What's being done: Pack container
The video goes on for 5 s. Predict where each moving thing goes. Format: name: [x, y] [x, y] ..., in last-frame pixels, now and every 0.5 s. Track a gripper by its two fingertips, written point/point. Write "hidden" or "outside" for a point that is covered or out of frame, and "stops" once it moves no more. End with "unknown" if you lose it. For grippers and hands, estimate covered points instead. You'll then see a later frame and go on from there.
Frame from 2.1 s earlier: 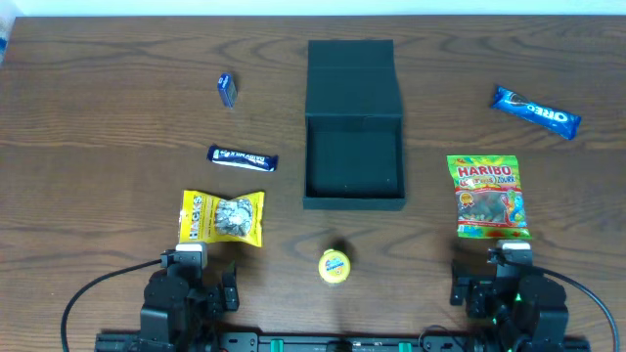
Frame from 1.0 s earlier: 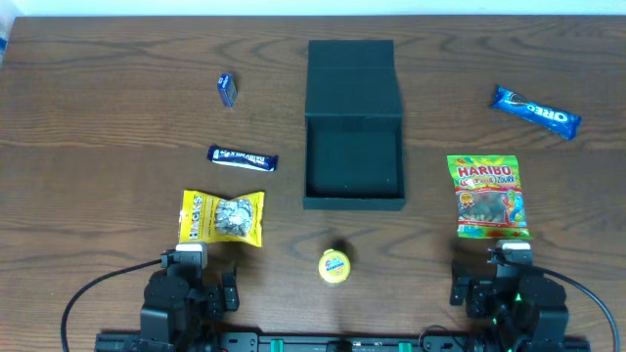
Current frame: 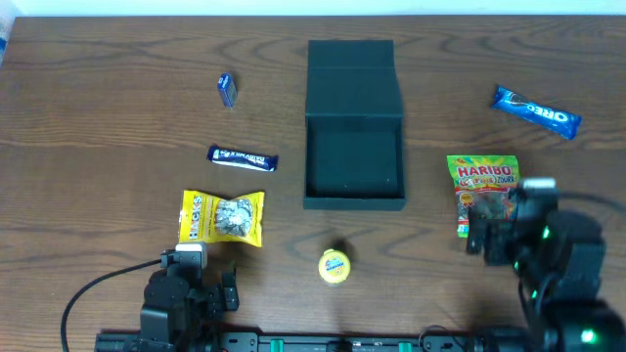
green Haribo candy bag: [488, 197] [488, 197] [488, 197] [488, 197] [489, 197] [490, 198] [490, 200] [489, 203] [486, 203] [478, 196] [429, 174]
right gripper: [469, 217]/[535, 217] [468, 182]/[533, 182] [470, 181]/[531, 182] [463, 186]/[522, 185] [462, 189]/[519, 189] [464, 190]/[519, 191] [471, 193]/[512, 194] [481, 196]/[499, 197] [480, 195]/[492, 196] [473, 189]/[484, 190] [425, 165]/[437, 166]

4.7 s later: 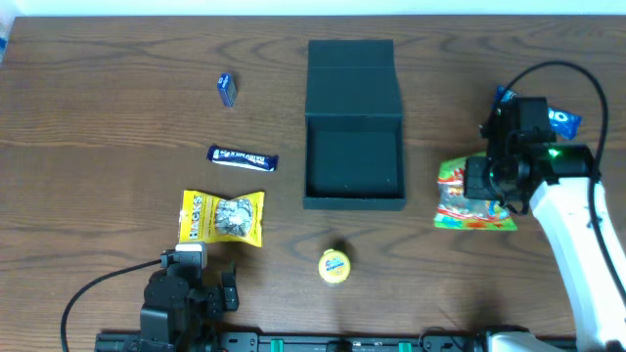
green Haribo candy bag: [474, 192] [399, 162] [372, 154] [366, 158] stops
right gripper: [469, 185]/[481, 186] [395, 152]/[407, 153] [366, 145]/[378, 146] [361, 150]/[372, 151] [360, 153]/[372, 154] [360, 155]/[372, 156] [357, 154]/[379, 155] [383, 161]/[435, 145] [491, 127]/[536, 102] [517, 125]/[539, 89] [529, 128]/[545, 91]

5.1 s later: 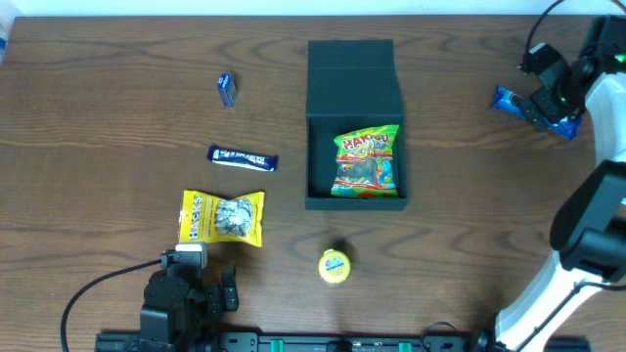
blue Oreo pack: [536, 111] [536, 111] [536, 111] [534, 114] [528, 116] [521, 116] [514, 116] [483, 110] [436, 102] [374, 113] [331, 136]
right gripper: [531, 128]/[546, 92] [528, 136]/[544, 97] [523, 139]/[540, 99] [523, 132]/[537, 105] [521, 126]/[532, 108] [514, 124]/[527, 107] [508, 122]/[521, 107] [476, 114]/[492, 103] [427, 102]/[446, 98] [364, 114]/[386, 112] [320, 141]/[343, 140]

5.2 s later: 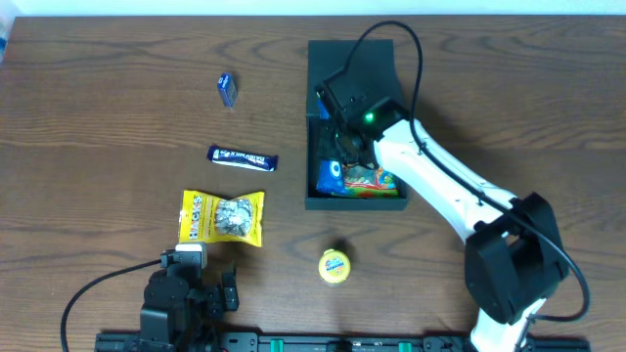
blue Oreo pack: [331, 143] [328, 153] [323, 154] [322, 157] [319, 161] stops
right gripper: [319, 150]/[341, 149] [317, 157]/[339, 157] [312, 159]/[334, 159] [312, 161]/[334, 161] [317, 155]/[345, 155] [365, 135]/[417, 136] [436, 166]/[497, 170] [453, 205]/[514, 211] [448, 219]/[511, 225] [449, 224]/[512, 229] [450, 229]/[512, 234]

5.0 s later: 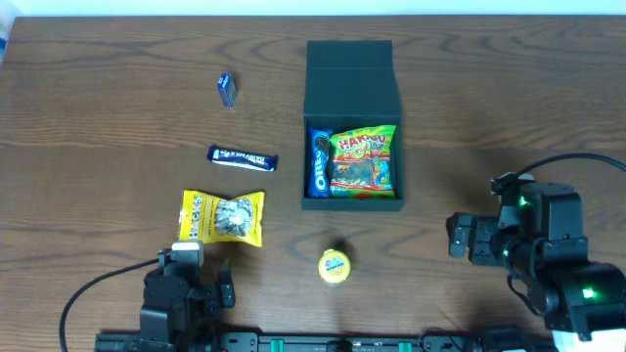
left gripper: [228, 260]/[164, 261] [246, 249]/[183, 244] [252, 235]/[192, 226] [246, 214]/[193, 213] [242, 200]/[201, 237] [223, 186]/[213, 238] [222, 188]/[214, 238] [218, 188]/[211, 234] [219, 192]/[213, 238] [221, 198]/[216, 240] [220, 212]/[217, 231]

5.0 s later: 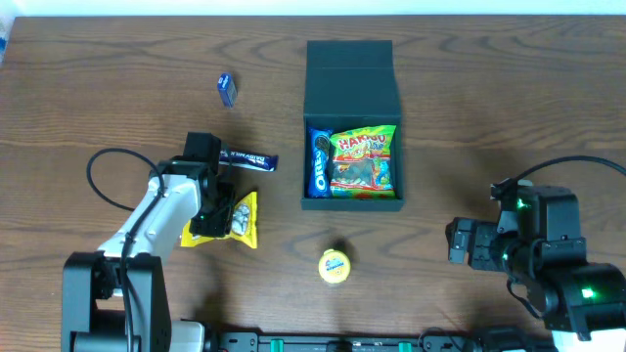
yellow Hacks candy bag: [220, 219] [219, 221] [217, 223] [227, 184] [269, 151] [318, 153] [340, 159] [345, 159] [347, 160] [346, 160] [339, 161]
left gripper: [220, 212]/[217, 231] [220, 214]/[215, 229] [219, 215]/[212, 228] [229, 176]/[220, 185] [274, 148]/[262, 153] [321, 147]/[306, 151] [352, 150]/[326, 151] [385, 153]/[343, 148] [391, 161]/[349, 151] [380, 165]/[341, 154] [366, 157]/[328, 152]

